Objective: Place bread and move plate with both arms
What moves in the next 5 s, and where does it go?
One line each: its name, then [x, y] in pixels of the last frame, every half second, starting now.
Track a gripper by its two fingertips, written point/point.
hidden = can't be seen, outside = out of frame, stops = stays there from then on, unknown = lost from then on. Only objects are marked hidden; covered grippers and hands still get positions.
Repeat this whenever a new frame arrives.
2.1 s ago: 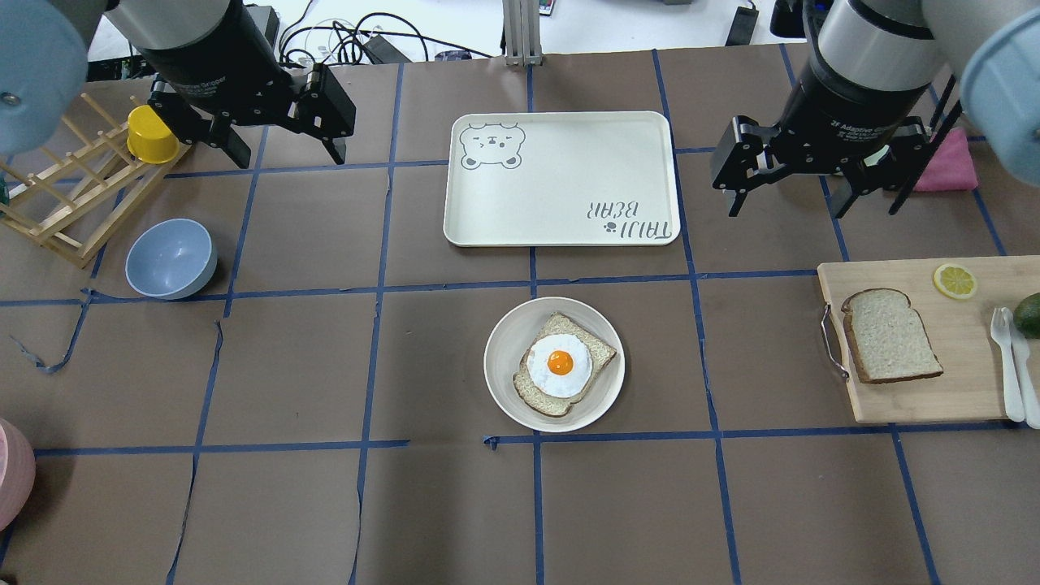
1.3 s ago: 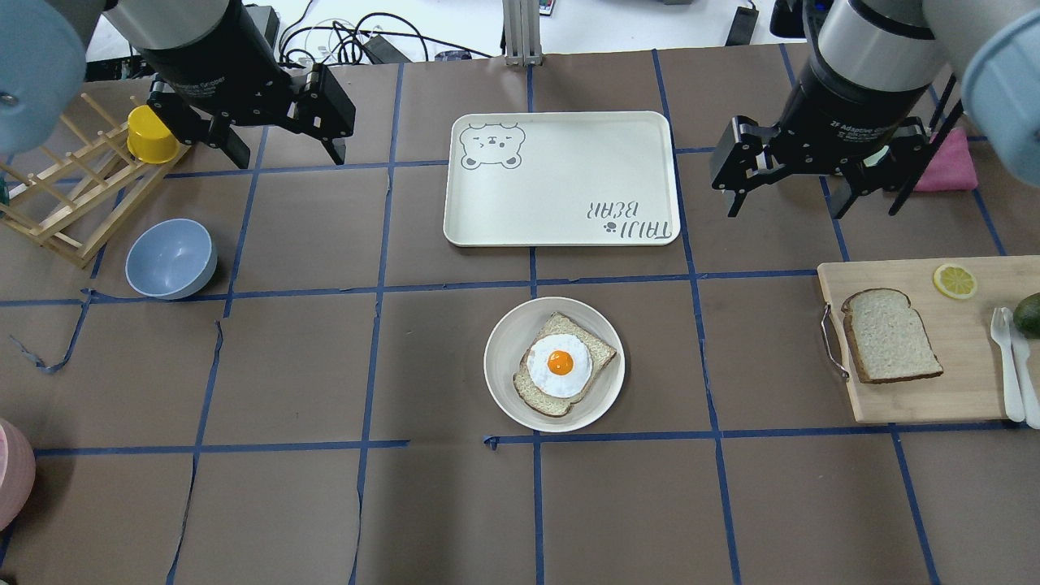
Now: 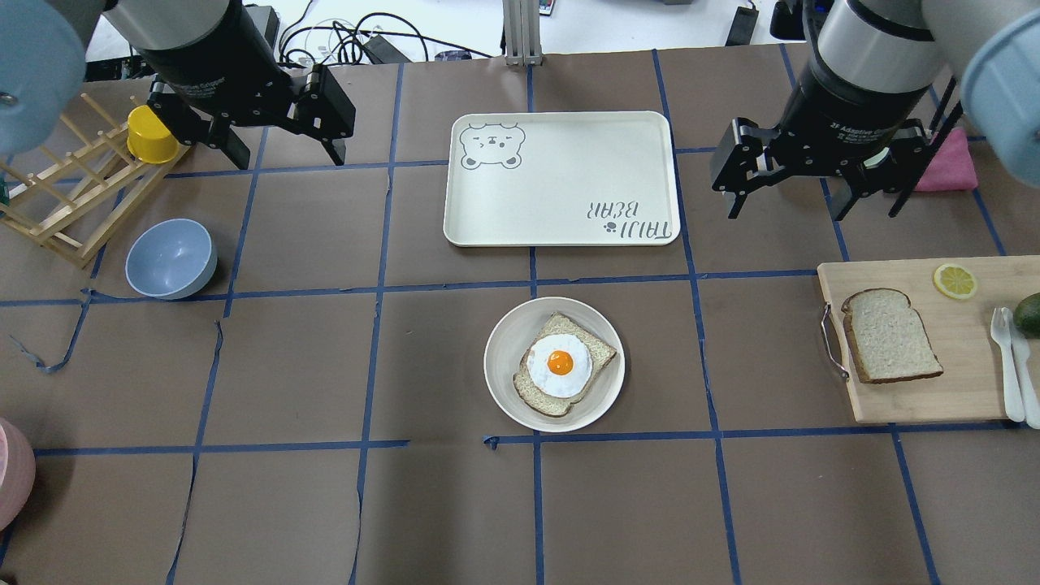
robot's right gripper: [734, 211]/[829, 213] [733, 209]/[828, 211] [729, 208]/[822, 212] [740, 208]/[822, 211] [803, 228]/[865, 231] [820, 257]/[871, 256] [827, 287]/[874, 287] [833, 298]/[874, 299] [834, 303]/[874, 304] [835, 311]/[868, 312] [838, 313]/[871, 314]

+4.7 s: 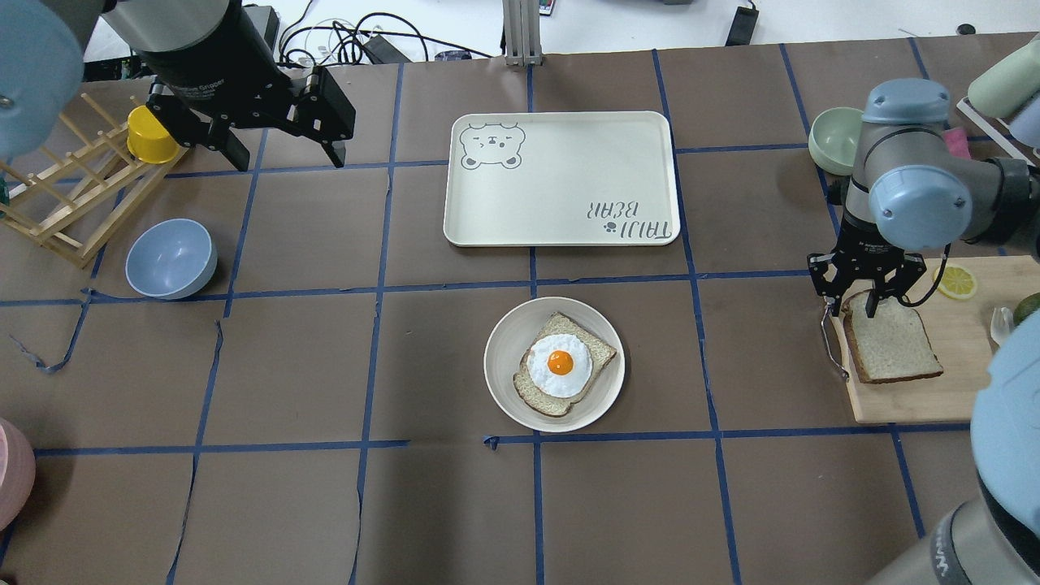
plain bread slice: [890, 336] [892, 338] [896, 338] [900, 334] [888, 308] [823, 273] [677, 304] [598, 329] [571, 337] [560, 342] [554, 350]
robot's right gripper: [836, 311]/[869, 312] [842, 317]/[871, 318] [855, 319]/[859, 319] [865, 311]/[868, 311] [884, 270]/[886, 270] [793, 243]/[796, 243] [649, 273]/[651, 274] [567, 303]/[569, 303] [547, 312]/[549, 313] [534, 315]/[537, 316] [522, 337]/[524, 338]

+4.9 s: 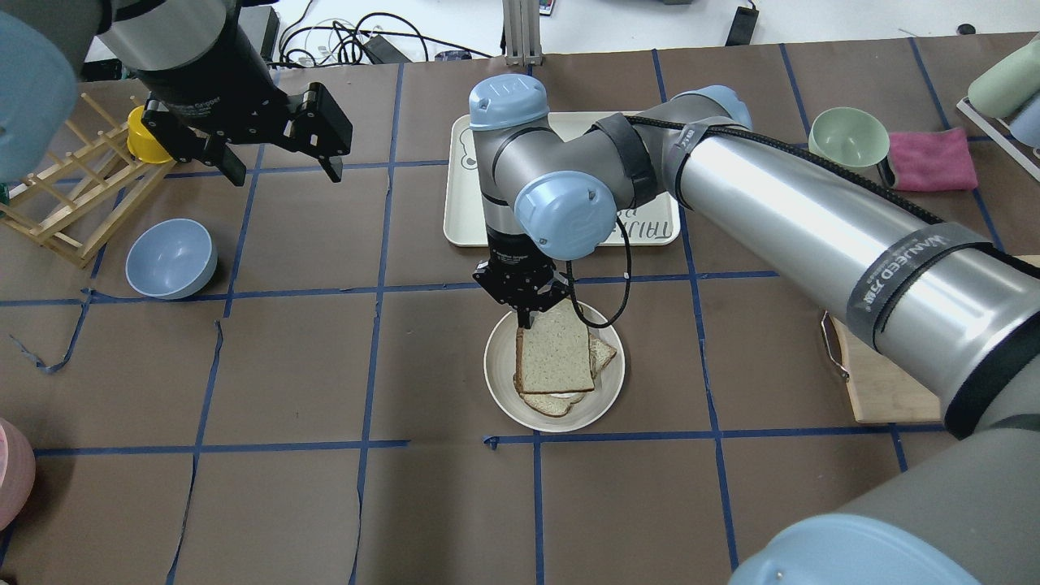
plain bread slice: [554, 348] [553, 359] [552, 369] [552, 369] [552, 369] [552, 369] [552, 369] [552, 369] [549, 370] [548, 365] [557, 351]
robot's left gripper: [248, 181]/[336, 176] [260, 199]/[344, 195] [270, 212]/[351, 210] [306, 271]/[380, 268] [390, 331]/[456, 331] [426, 377]/[483, 370] [449, 386]/[501, 377] [458, 384]/[503, 376] [480, 381]/[486, 379] [482, 371]/[488, 370] [494, 352]/[496, 352]
robot's right gripper: [522, 330]/[525, 331] [509, 334]/[538, 340] [528, 271]/[591, 283] [609, 235]/[682, 231] [667, 226]/[747, 212] [712, 202]/[796, 187] [718, 200]/[803, 185] [721, 199]/[807, 184] [729, 196]/[816, 183] stops

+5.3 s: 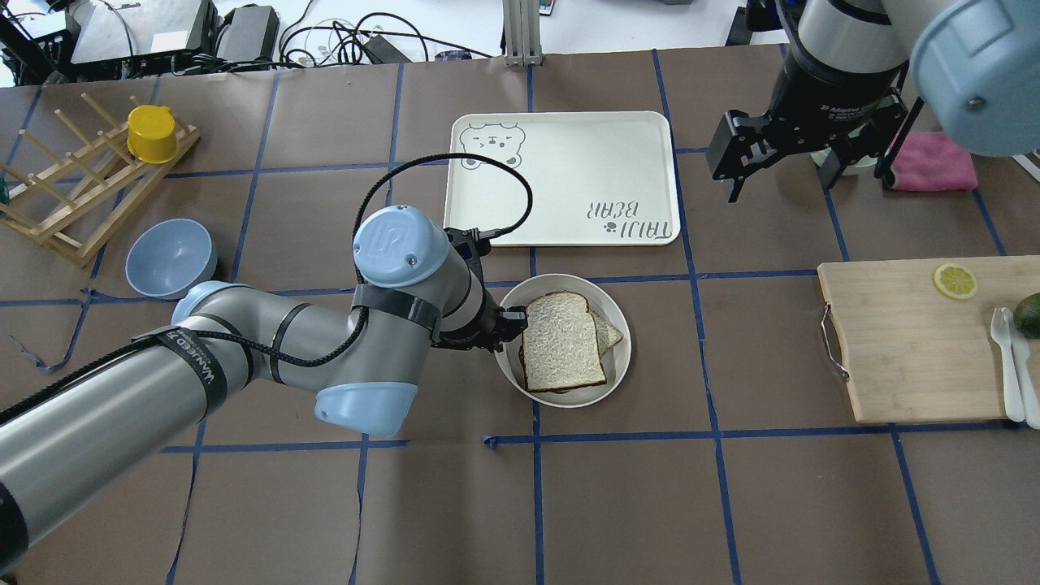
plain bread slice: [562, 343] [553, 314] [564, 257] [564, 202] [561, 176] [555, 171] stops
round white plate: [562, 340] [556, 310] [566, 257] [568, 201] [566, 174] [560, 170] stops
bread slice with fried egg: [570, 343] [566, 314] [575, 260] [576, 204] [574, 177] [567, 173] stops
robot's left gripper: [496, 346]/[499, 346] [490, 324]/[492, 323] [498, 266]/[501, 265] [501, 211]/[503, 210] [507, 176]/[509, 175] [504, 176]/[506, 175] [497, 181]/[499, 180] [483, 179]/[506, 169] [449, 168]/[505, 143] [372, 190]/[449, 167] [278, 235]/[366, 233]

